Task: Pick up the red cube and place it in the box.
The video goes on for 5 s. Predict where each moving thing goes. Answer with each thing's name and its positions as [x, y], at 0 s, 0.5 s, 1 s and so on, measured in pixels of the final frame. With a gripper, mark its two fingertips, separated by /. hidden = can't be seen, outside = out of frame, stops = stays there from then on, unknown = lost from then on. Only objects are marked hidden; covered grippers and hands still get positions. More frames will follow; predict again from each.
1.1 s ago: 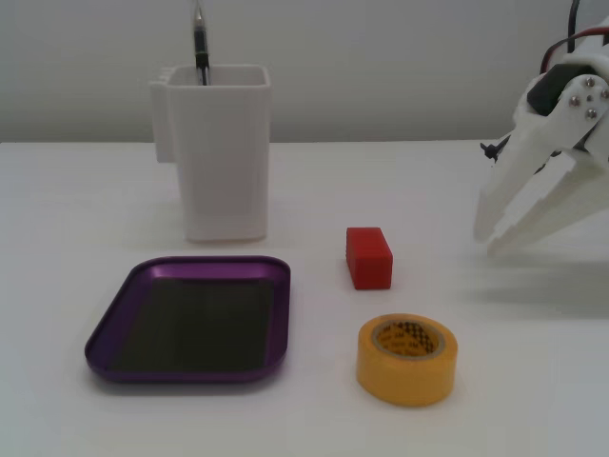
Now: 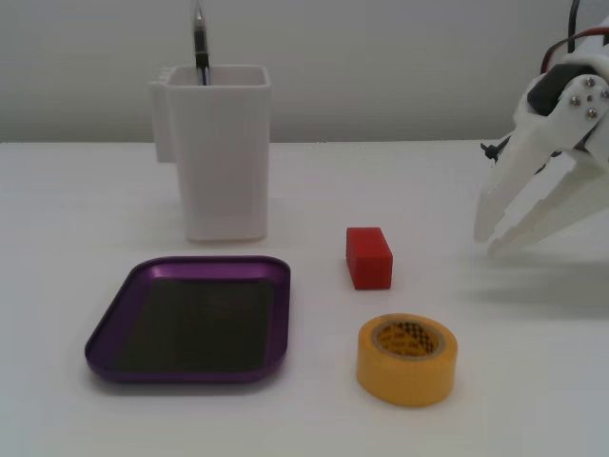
red cube: [369, 258] [369, 258] [369, 258] [369, 258] [374, 258] [378, 258] [404, 227] [443, 175] [250, 228] [221, 255] [221, 258]
white robot gripper: [480, 239]/[490, 253] [478, 238]/[487, 252] [422, 138]/[429, 150] [316, 171]/[402, 201] [331, 211]/[406, 229] [346, 251]/[409, 257] [373, 236]/[434, 235] [407, 184]/[473, 178] [211, 238]/[271, 257] [191, 258]/[241, 278] [188, 263]/[241, 281]

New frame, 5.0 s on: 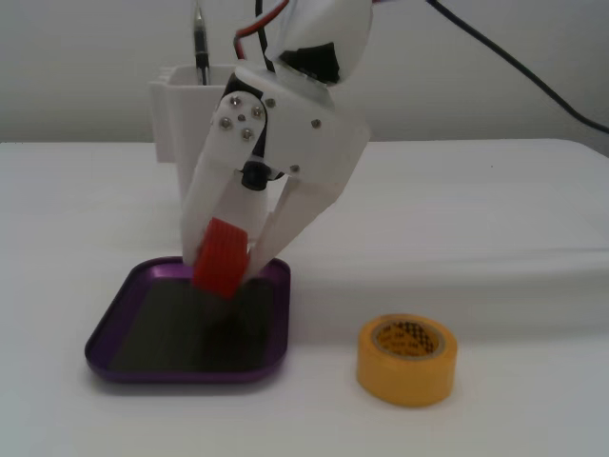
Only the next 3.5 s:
red cube: [221, 258] [187, 289] [181, 295] stops
white robot gripper: [188, 263]/[241, 281] [213, 248]/[267, 263] [277, 234]/[325, 252] [350, 219]/[391, 244] [423, 204]/[457, 235] [438, 202]/[470, 235] [453, 214]/[471, 236] [462, 221]/[471, 236]

